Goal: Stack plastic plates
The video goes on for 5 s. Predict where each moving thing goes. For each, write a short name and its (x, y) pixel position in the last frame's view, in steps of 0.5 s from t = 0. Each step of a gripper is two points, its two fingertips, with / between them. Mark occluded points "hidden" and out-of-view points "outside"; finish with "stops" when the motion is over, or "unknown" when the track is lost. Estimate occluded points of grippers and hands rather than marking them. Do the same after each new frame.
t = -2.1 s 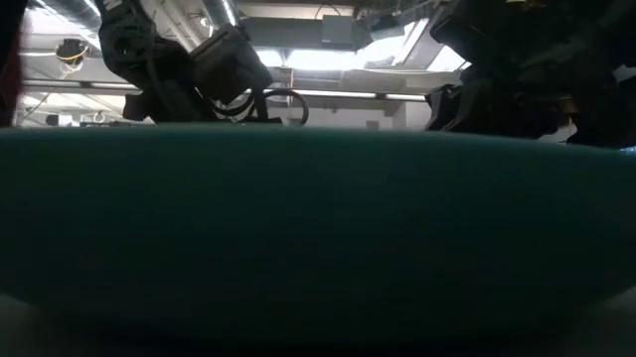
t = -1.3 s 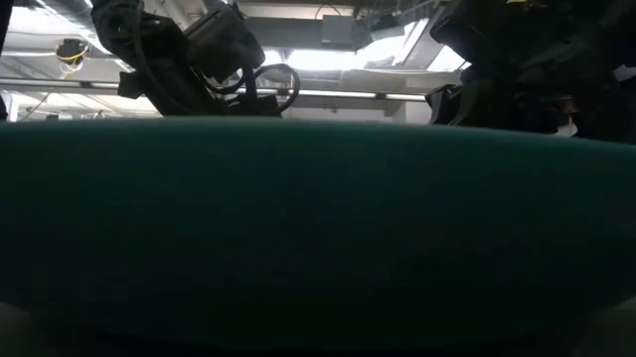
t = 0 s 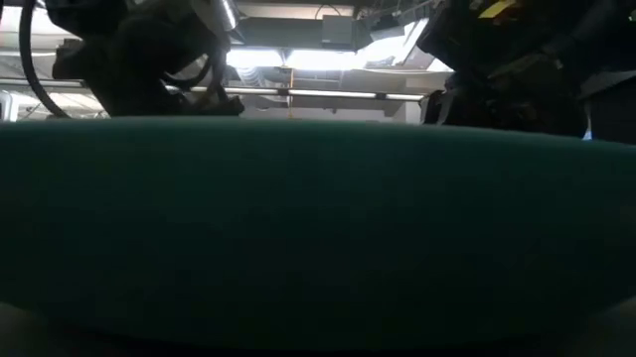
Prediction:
transparent pink dish: hidden hidden hidden hidden hidden (328, 113) (308, 45) hidden hidden hidden hidden
robot's left gripper: (236, 221)/(225, 232) (256, 216)/(246, 227) (267, 226)/(258, 236) (263, 236)/(263, 237) (272, 192)/(272, 192) (260, 109)/(260, 109) outside (193, 30)/(180, 26) (194, 58)/(154, 45) (204, 71)/(197, 69) (199, 144)/(199, 146)
robot's right gripper: (384, 168)/(380, 165) (385, 169)/(380, 166) (385, 169)/(380, 166) (385, 169)/(380, 166) (386, 155)/(382, 153) (441, 91)/(435, 94) (450, 75)/(445, 78) stops

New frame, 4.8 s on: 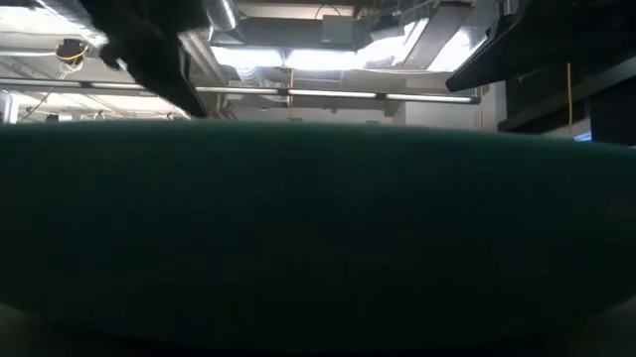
transparent yellow dish: hidden hidden hidden hidden hidden hidden (246, 123) (276, 42) (268, 71) hidden hidden
robot's left gripper: (206, 115)/(204, 115) (178, 171)/(181, 176) (151, 202)/(156, 207) (149, 221)/(152, 226) (152, 223)/(152, 223) (198, 195)/(198, 195) (227, 108)/(227, 108) outside (165, 5)/(164, 4) (200, 69)/(162, 56) (121, 101)/(42, 72)
robot's right gripper: (449, 75)/(444, 79) (448, 75)/(443, 79) (446, 75)/(442, 78) (447, 76)/(442, 79) (447, 76)/(442, 78) (447, 76)/(442, 78) (447, 75)/(442, 78) (445, 80)/(441, 84) (433, 83)/(427, 91) (431, 109)/(424, 115) (436, 109)/(429, 114)

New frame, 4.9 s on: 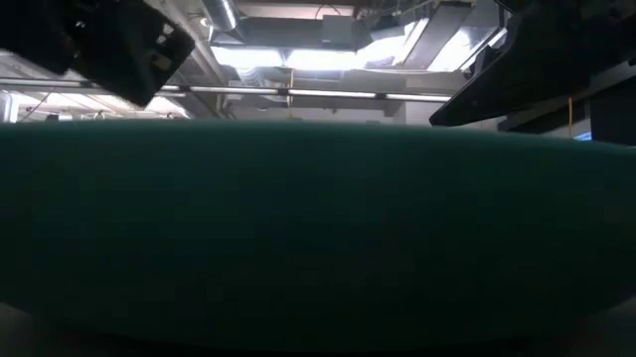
robot's left gripper: (139, 93)/(64, 63) (139, 135)/(98, 133) (185, 152)/(170, 147) (241, 172)/(243, 178) (272, 199)/(272, 206) (311, 209)/(312, 216) (305, 222)/(306, 227) (299, 225)/(299, 225) (306, 189)/(306, 189) (286, 131)/(286, 131) (234, 19)/(234, 19)
robot's right gripper: (432, 111)/(425, 116) (410, 115)/(409, 118) (368, 162)/(372, 159) (368, 185)/(371, 181) (363, 178)/(365, 174) (364, 179)/(366, 176) (362, 211)/(363, 204) (361, 209)/(362, 203) (358, 196)/(358, 189) (385, 121)/(380, 116) outside

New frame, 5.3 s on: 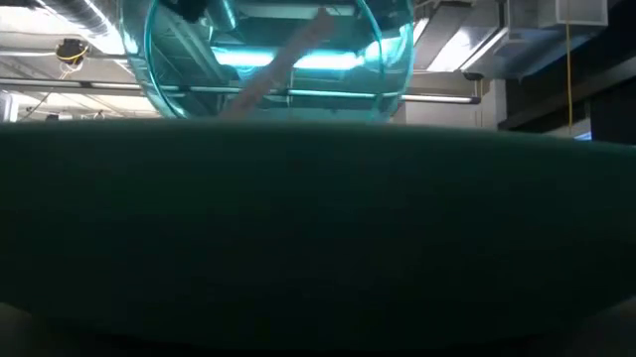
green plastic plate: (308, 232) (308, 232) (308, 232) (308, 232) (311, 229) (316, 223) (321, 218) (327, 217) stops
beige plastic plate: (316, 329) (316, 329) (316, 329) (316, 329) (314, 309) (309, 274) (307, 246) (311, 240) stops
robot's left gripper: outside (182, 20)/(165, 10) outside outside outside (51, 292)/(1, 303) (196, 251)/(185, 260) (223, 246)/(215, 255) (220, 32)/(216, 29) (197, 75)/(197, 75) (171, 89)/(171, 89)
robot's right gripper: outside outside outside/(590, 79) outside outside (565, 277)/(510, 274) (411, 268)/(403, 263) (388, 253)/(383, 248) (439, 70)/(425, 81) (448, 96)/(444, 102) (475, 85)/(475, 86)

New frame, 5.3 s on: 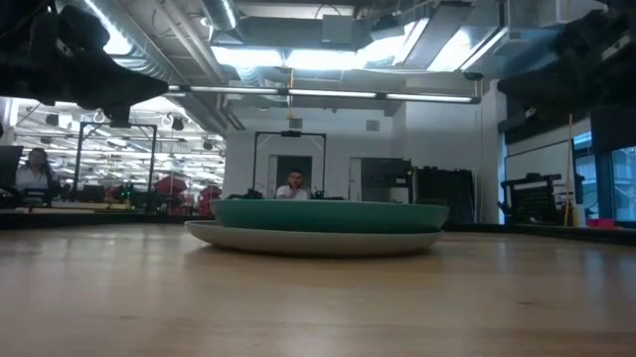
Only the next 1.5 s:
robot's right gripper: (497, 78)/(497, 79) (494, 104)/(494, 105) stops

